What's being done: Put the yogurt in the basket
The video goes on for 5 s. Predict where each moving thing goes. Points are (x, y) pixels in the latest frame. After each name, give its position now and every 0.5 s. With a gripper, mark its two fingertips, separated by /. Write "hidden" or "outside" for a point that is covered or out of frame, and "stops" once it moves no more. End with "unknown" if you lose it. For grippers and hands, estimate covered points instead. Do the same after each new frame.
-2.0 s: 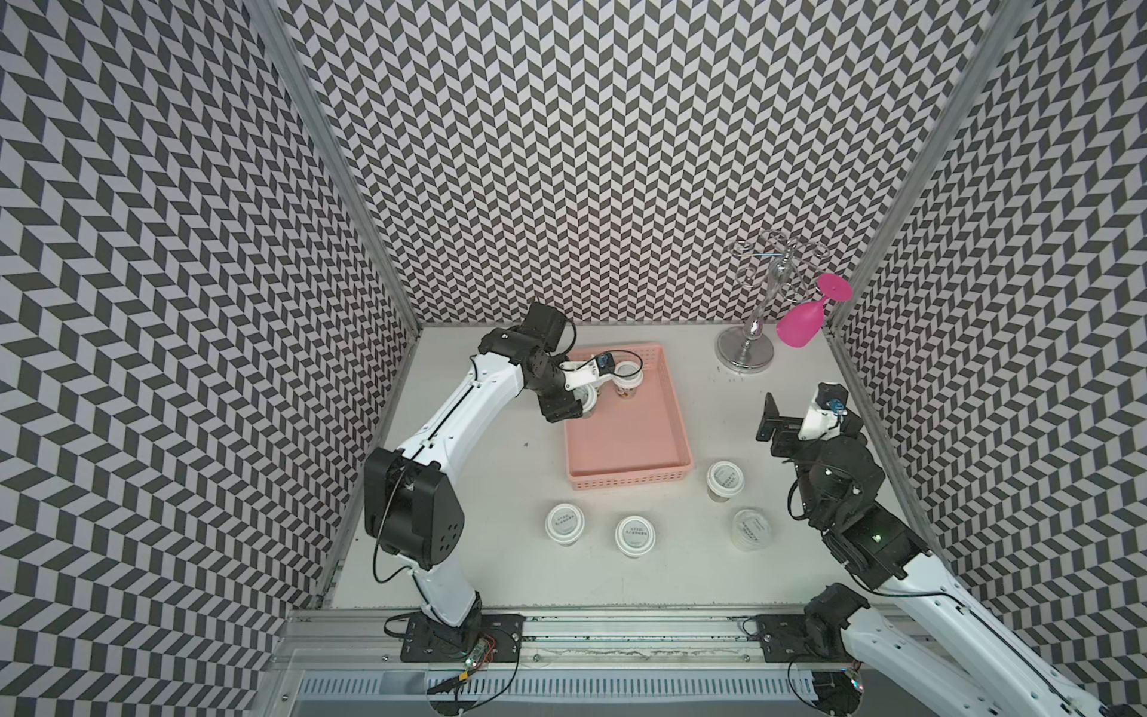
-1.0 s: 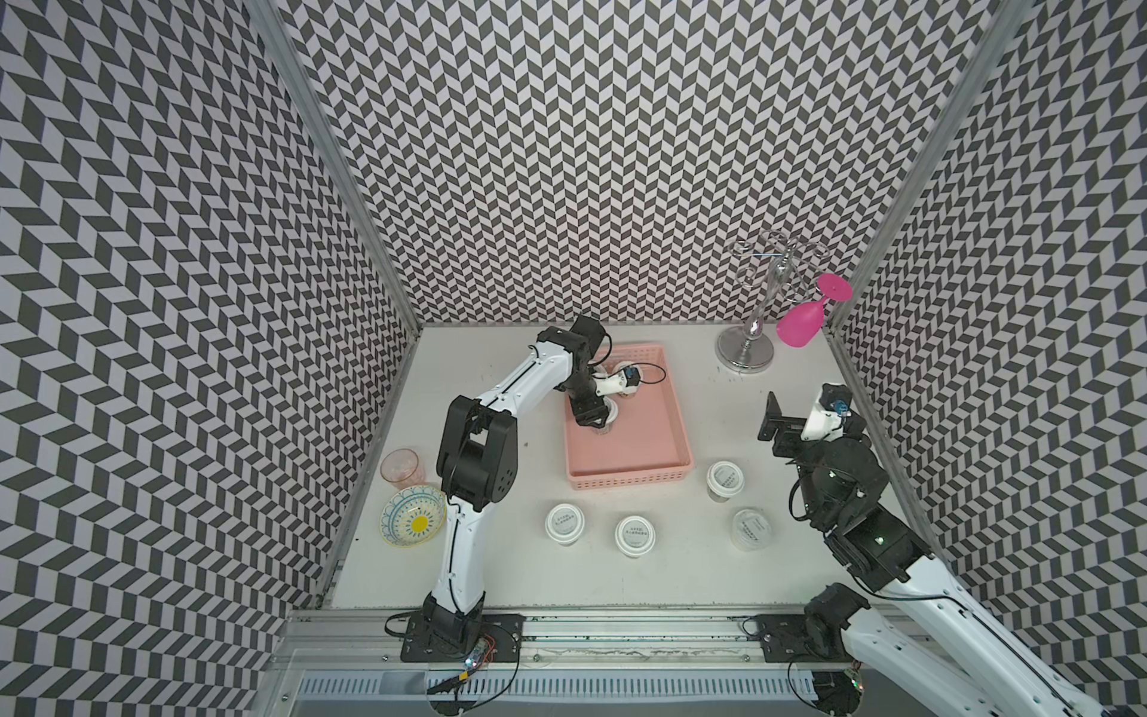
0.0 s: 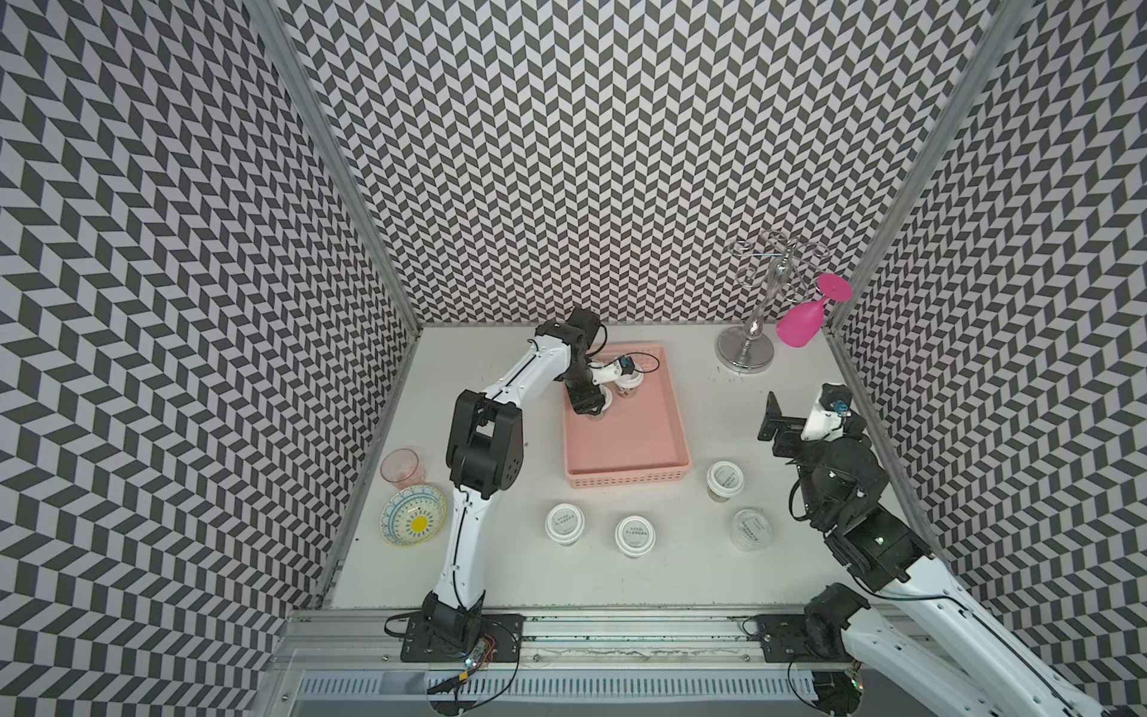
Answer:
robot's left gripper: (588, 389)/(596, 413) (586, 390)/(595, 420) (589, 377)/(601, 411) (590, 356)/(610, 393) (573, 343)/(606, 376) (534, 352)/(575, 370) (518, 352)/(559, 365) (506, 354)/(547, 364) stops
robot's right gripper: (770, 394)/(829, 398) (770, 394)/(829, 398) (771, 394)/(830, 398) (766, 395)/(825, 398) (755, 397)/(812, 396) (738, 402)/(792, 396) (702, 406)/(750, 389) (650, 445)/(688, 419) (630, 492)/(666, 464) (619, 536)/(655, 504) (619, 552)/(653, 517)

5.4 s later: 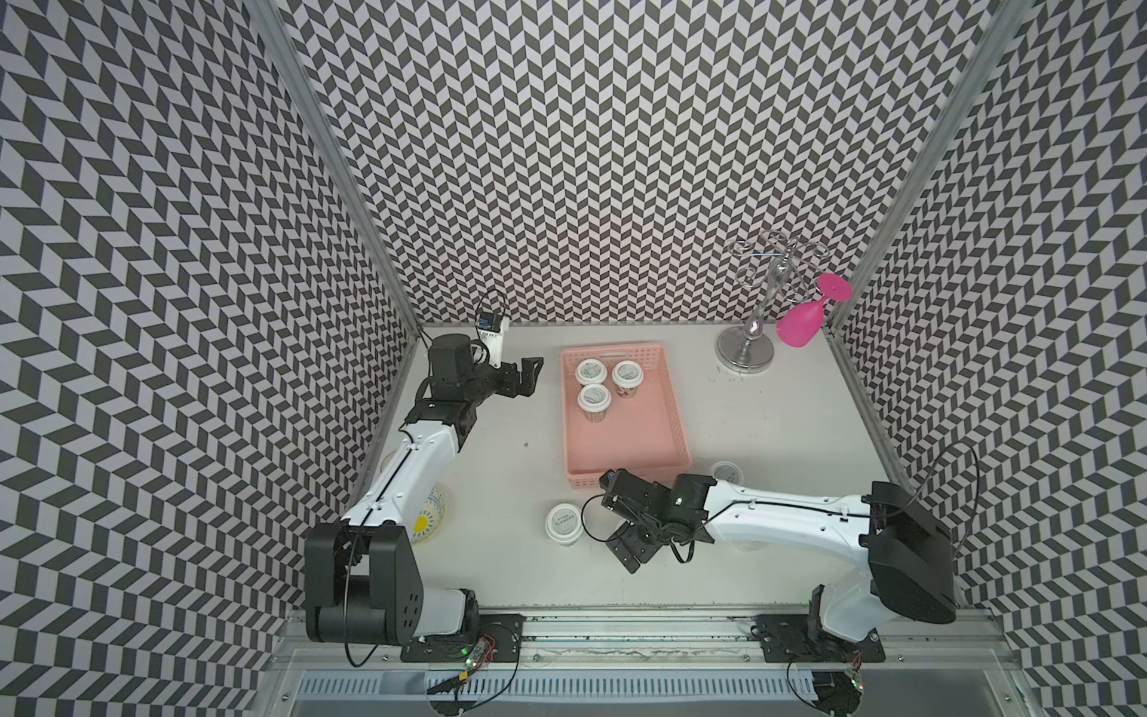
robot's right gripper: (618, 552)/(652, 516) (621, 549)/(649, 518) (623, 547)/(649, 518) (624, 545)/(650, 516) (611, 523)/(640, 493) (625, 463)/(657, 440) (644, 429)/(676, 414) (624, 408)/(654, 395) (619, 405)/(648, 393) stops

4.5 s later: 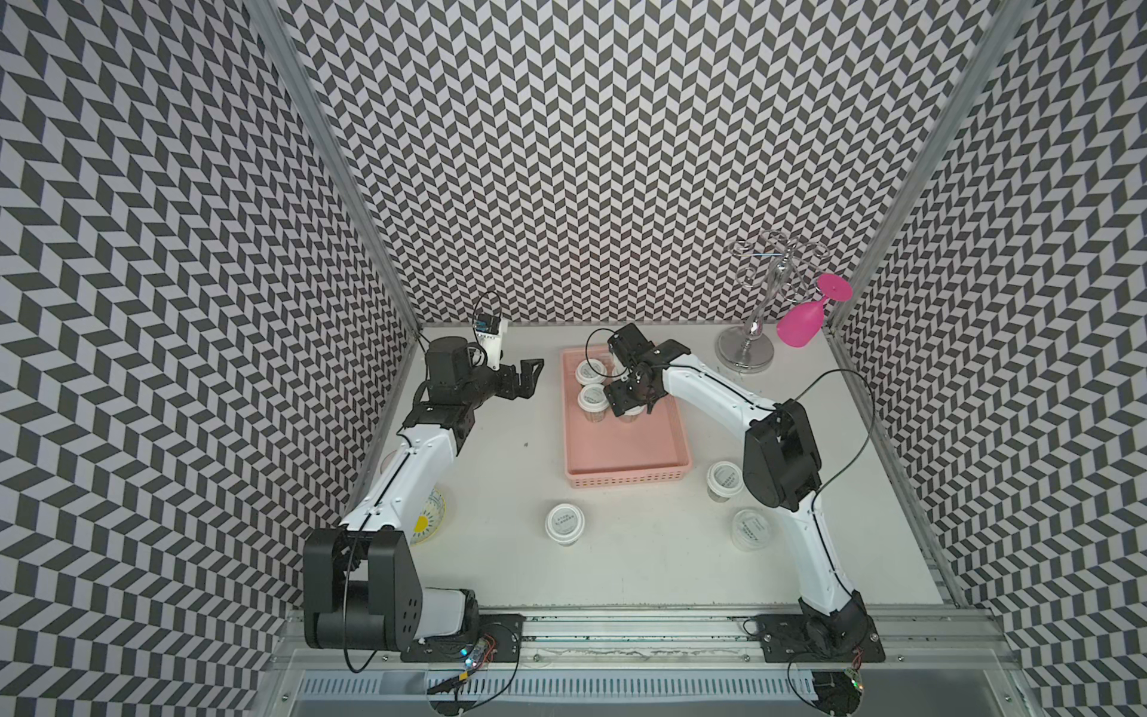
robot's left gripper: (502, 353)/(542, 362) (500, 353)/(539, 361) (500, 350)/(540, 362) (513, 357)/(549, 378) (549, 368)/(578, 403) (570, 413)/(589, 456) (579, 464)/(586, 512) (569, 494)/(573, 542) (568, 497)/(570, 546) stops
robot's right gripper: (614, 404)/(644, 391) (615, 405)/(648, 391) (632, 399)/(670, 383) (674, 403)/(719, 387) (714, 402)/(764, 388) (742, 409)/(799, 400) (755, 404)/(814, 400) stops

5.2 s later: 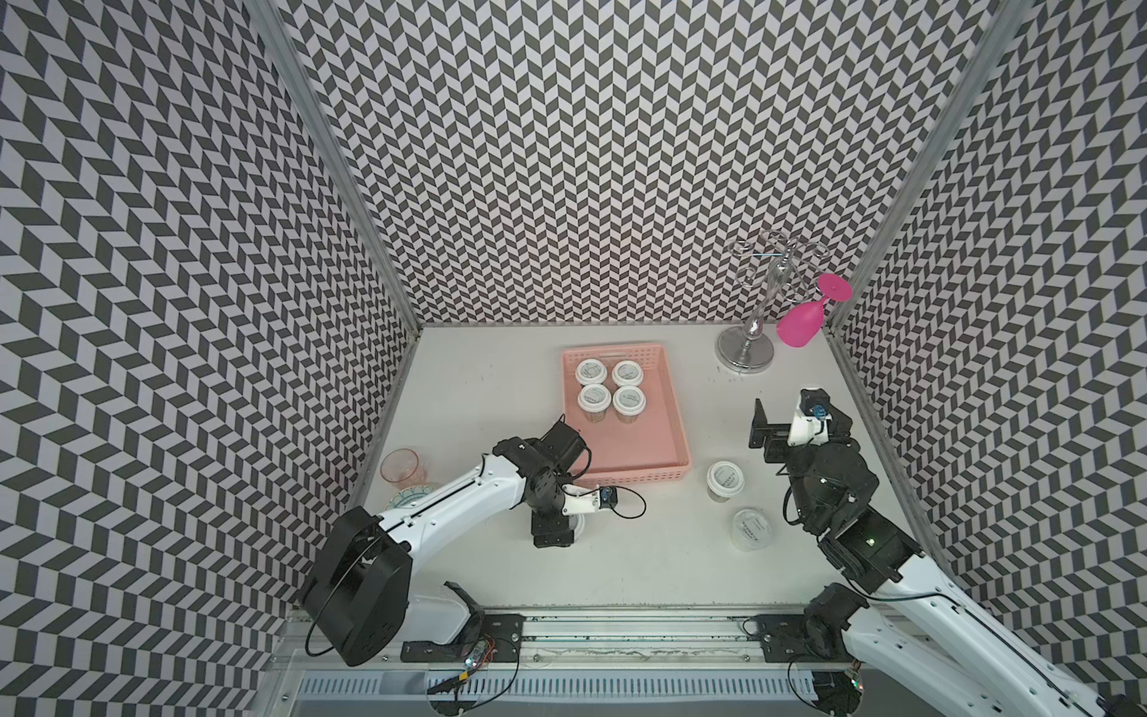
white yogurt cup: (565, 523) (570, 517) (594, 489) (606, 456) (598, 429) stops
robot's left gripper: (566, 506)/(566, 546) (569, 502)/(569, 540) (600, 471)/(602, 510) (606, 443)/(612, 480) (594, 412)/(605, 444) (589, 416)/(601, 444) (589, 418)/(602, 445) (589, 415)/(604, 443) (592, 408)/(608, 438) (596, 380)/(616, 413) (573, 369)/(604, 397)

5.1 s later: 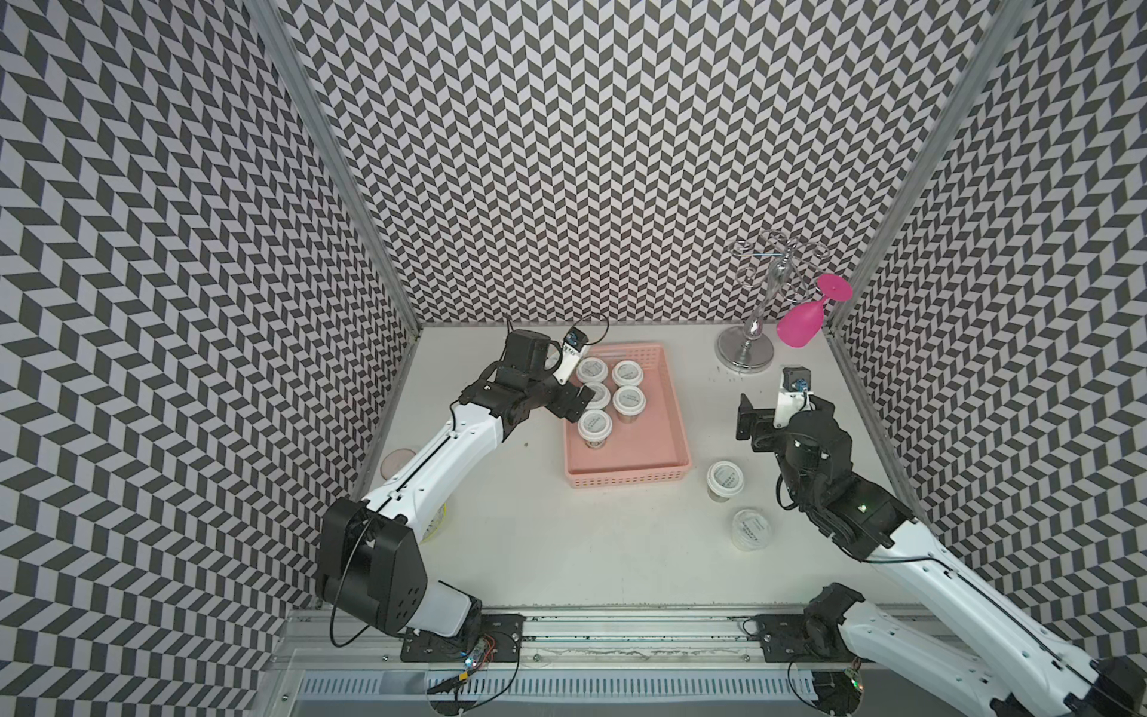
robot's left gripper: (559, 369)/(594, 395) (525, 366)/(565, 385) (510, 363)/(551, 376) (507, 361)/(548, 375) (503, 361)/(545, 373) stops
robot's right gripper: (742, 396)/(799, 394) (718, 426)/(768, 427) (710, 451)/(758, 456) (707, 473)/(754, 478) (704, 478)/(749, 482) (706, 481)/(746, 483) (709, 479)/(746, 481) (711, 465)/(749, 467) (709, 437)/(747, 437) (687, 417)/(722, 416) (639, 423)/(671, 417)

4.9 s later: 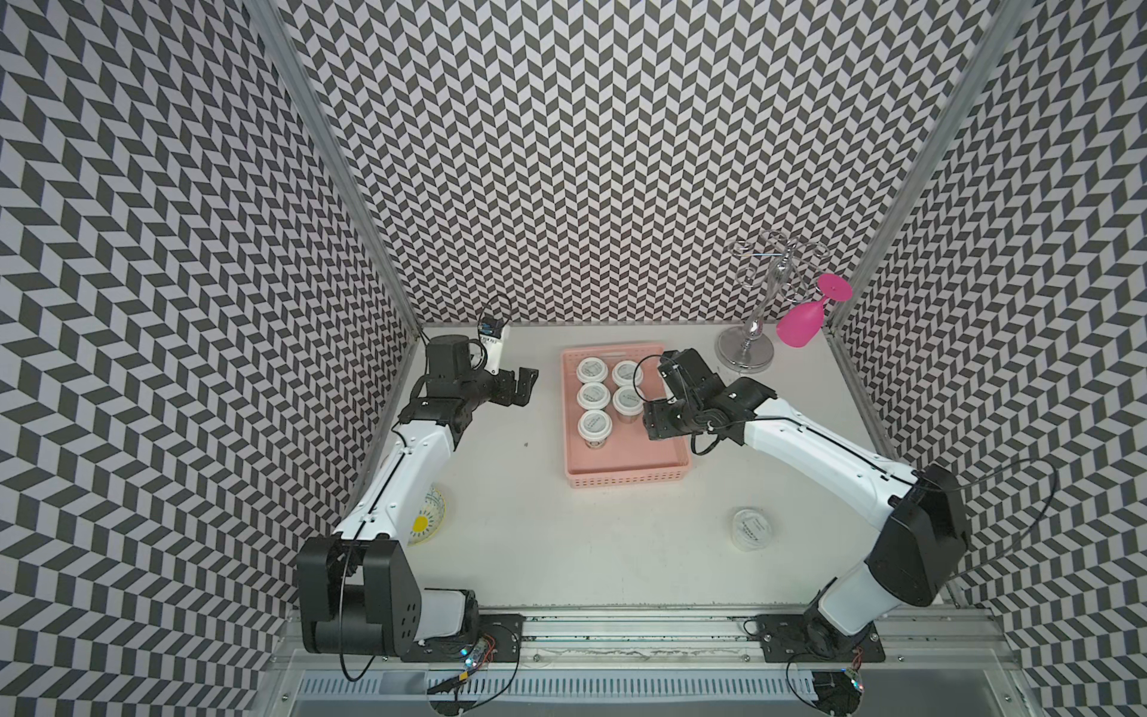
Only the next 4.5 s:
robot's right gripper: (646, 420)/(679, 415) (620, 431)/(652, 424) (614, 437)/(645, 430) (612, 436)/(644, 428) (611, 434)/(647, 427) (630, 432)/(670, 425) (660, 449)/(706, 446) (688, 476)/(735, 477) (712, 491)/(760, 505) (731, 494)/(780, 516)

